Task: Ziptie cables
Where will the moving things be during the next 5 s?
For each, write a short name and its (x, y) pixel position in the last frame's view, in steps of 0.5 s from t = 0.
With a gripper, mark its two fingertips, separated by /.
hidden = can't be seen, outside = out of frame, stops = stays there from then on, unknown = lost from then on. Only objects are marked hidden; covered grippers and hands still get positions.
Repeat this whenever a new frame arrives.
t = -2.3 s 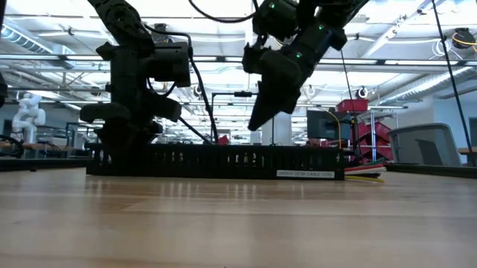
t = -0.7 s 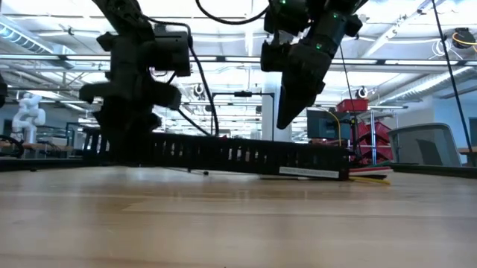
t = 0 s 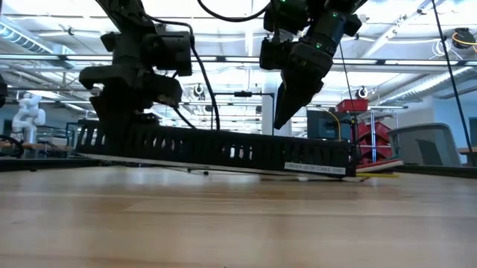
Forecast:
black slotted cable tray: (216, 150) (238, 154) (230, 152) (247, 157) (264, 162) stops
bundle of coloured cables: (239, 154) (259, 159) (254, 156) (264, 161) (274, 165) stops
robot's left gripper: (131, 158)/(117, 149) (157, 158)/(148, 154) (145, 157)/(132, 150) (187, 149)/(179, 142) (174, 163)/(170, 155) (206, 98)/(197, 91) (220, 81)/(220, 67) (208, 97)/(213, 90) (173, 111)/(174, 106) (154, 127)/(152, 125) (142, 129)/(135, 127)
robot's right gripper: (279, 123)/(277, 127) (279, 123)/(277, 127) (279, 123)/(275, 126) (278, 123)/(276, 126) (277, 123)/(276, 126) (275, 101)/(277, 104) (346, 95)/(346, 95) (393, 133)/(393, 133) (406, 177)/(406, 177) (388, 178)/(388, 178) (382, 177)/(382, 177)

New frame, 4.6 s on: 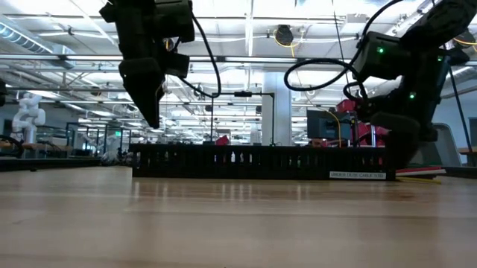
black slotted cable tray: (263, 162) (263, 162) (264, 162) (267, 162) (269, 162) (269, 162) (270, 162) (270, 162) (270, 162) (268, 162) (277, 163)
bundle of coloured cables: (274, 165) (274, 165) (274, 165) (275, 165) (276, 165) (276, 165) (277, 165) (277, 165) (280, 165) (283, 165) (293, 167)
robot's left gripper: (156, 127)/(154, 125) (131, 127)/(123, 130) (131, 144)/(124, 147) (145, 148)/(141, 151) (148, 148)/(145, 150) (148, 153)/(145, 156) (145, 147)/(142, 152) (148, 135)/(147, 149) (190, 143)/(198, 146) (189, 171)/(198, 173) (184, 174)/(187, 177)
robot's right gripper: (388, 178)/(388, 178) (382, 177)/(382, 177) (380, 176)/(380, 176) (381, 176)/(381, 176) (380, 176)/(380, 176) (379, 177)/(379, 177) (386, 173)/(386, 173) (403, 158)/(403, 158) (351, 162)/(351, 162) (328, 176)/(328, 176) (335, 179)/(335, 179)

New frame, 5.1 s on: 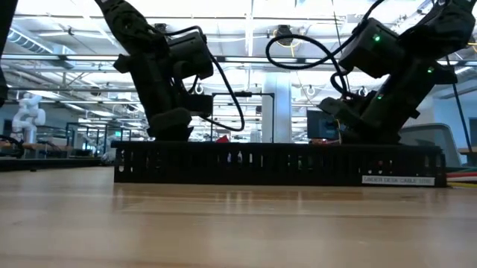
robot's left gripper: (184, 175)/(187, 177) (219, 103)/(229, 92) (211, 10)/outside (168, 56)/(164, 20) (151, 83)/(152, 57) (148, 81)/(153, 62) (147, 100)/(148, 91) (146, 102)/(146, 95) (129, 138)/(128, 139) (99, 142)/(99, 142) (115, 149)/(115, 149)
robot's right gripper: (336, 180)/(336, 180) (310, 129)/(310, 129) outside outside (303, 13)/(303, 13) (365, 12)/(365, 12) (362, 78)/(362, 78) (365, 109)/(365, 109) (368, 126)/(368, 126) stops

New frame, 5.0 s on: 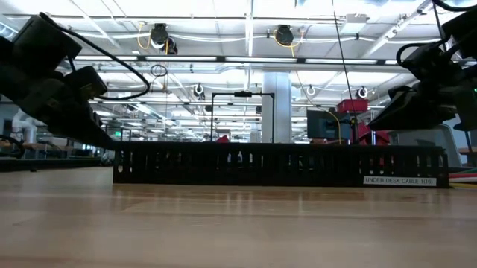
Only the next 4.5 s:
robot's left gripper: (115, 149)/(115, 149) (128, 96)/(128, 96) (126, 66)/(126, 66) stops
robot's right gripper: (368, 126)/(368, 126) (369, 74)/(369, 74) (372, 53)/(372, 53) stops

